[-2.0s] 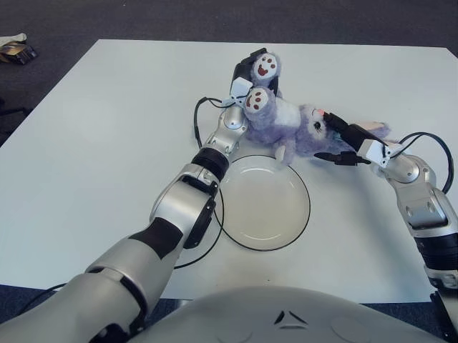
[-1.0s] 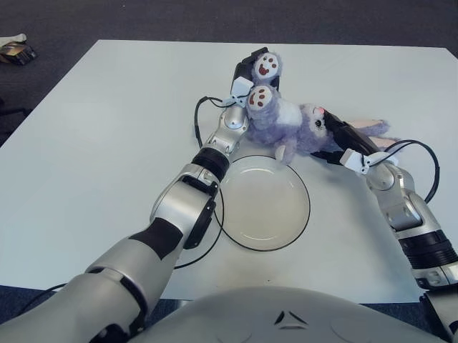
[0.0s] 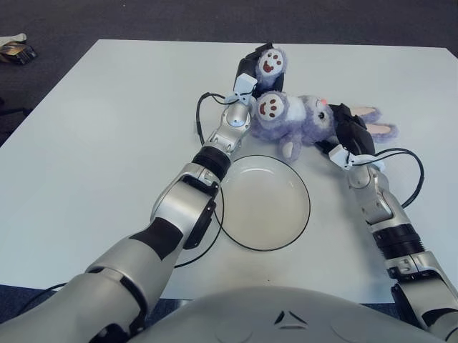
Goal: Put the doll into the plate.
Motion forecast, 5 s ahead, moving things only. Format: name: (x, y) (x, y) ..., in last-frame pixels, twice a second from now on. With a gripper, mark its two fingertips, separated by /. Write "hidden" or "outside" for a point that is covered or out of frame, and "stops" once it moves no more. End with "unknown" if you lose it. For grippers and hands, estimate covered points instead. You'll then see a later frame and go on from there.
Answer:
purple plush bunny doll: (303, 114) (303, 114) (303, 115) (303, 114) (302, 111) (302, 105) (300, 100) (294, 97) (281, 102) (268, 111) (259, 121)
left gripper: (282, 73)/(272, 45) (282, 72)/(272, 45) (281, 71)/(271, 45) (283, 67)/(273, 41) (288, 57)/(279, 30) (294, 44)/(284, 18) (292, 37)/(282, 14) (284, 35)/(274, 15) (266, 40)/(261, 23) (246, 51)/(249, 36) (234, 69)/(235, 46)
right gripper: (315, 142)/(329, 106) (319, 141)/(333, 106) (322, 142)/(336, 107) (323, 145)/(338, 108) (323, 148)/(338, 110) (324, 147)/(337, 106) (325, 141)/(334, 99) (326, 136)/(331, 90) (324, 137)/(323, 90) (319, 142)/(315, 95) (316, 146)/(310, 100)

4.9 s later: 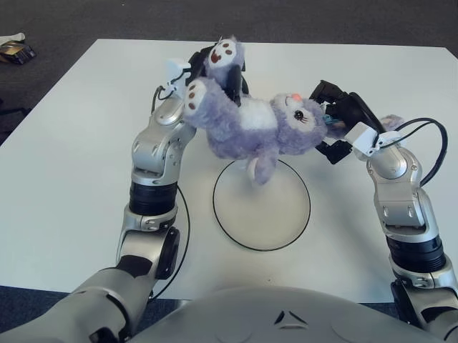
purple plush bunny doll: (260, 119) (254, 128) (249, 140) (246, 151) (245, 157) (245, 162) (249, 166) (255, 169) (258, 170) stops
left gripper: (235, 66)/(237, 44) (226, 80)/(227, 54) (218, 95)/(221, 65) (214, 105)/(218, 73) (210, 109)/(216, 78) (211, 110)/(217, 81) (212, 112)/(220, 84) (213, 114)/(222, 86) (208, 109)/(224, 91) (198, 99)/(225, 97) (174, 85)/(218, 85)
right gripper: (316, 145)/(311, 99) (315, 152)/(307, 106) (313, 164)/(303, 118) (312, 174)/(300, 128) (311, 180)/(299, 135) (313, 184)/(298, 140) (316, 184)/(300, 141) (319, 183)/(303, 140) (327, 180)/(305, 132) (338, 176)/(308, 120) (346, 168)/(315, 115)

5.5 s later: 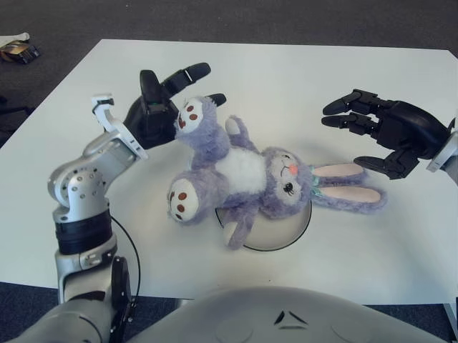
left gripper: (147, 71)/(209, 68) (119, 46)/(177, 37) (138, 31)/(171, 27) (153, 49)/(176, 44) (168, 66)/(181, 61) (181, 81)/(186, 76) (187, 89)/(192, 86) (189, 97)/(195, 91) (189, 103)/(197, 97) (191, 105)/(199, 99) (190, 107)/(200, 100)
right gripper: (354, 160)/(323, 111) (358, 136)/(341, 96) (355, 117)/(350, 85) (361, 111)/(359, 89) (366, 104)/(369, 93) (369, 101)/(375, 98) (361, 114)/(369, 110) (355, 121)/(362, 116) (349, 128)/(356, 123) (344, 126)/(350, 124) (341, 126)/(346, 125)

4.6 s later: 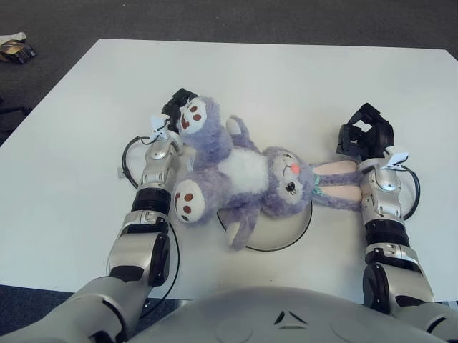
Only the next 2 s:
left gripper: (191, 106)/(200, 99) (190, 107)/(200, 101) (189, 108)/(198, 102) (186, 109)/(195, 103) (182, 110)/(191, 104)

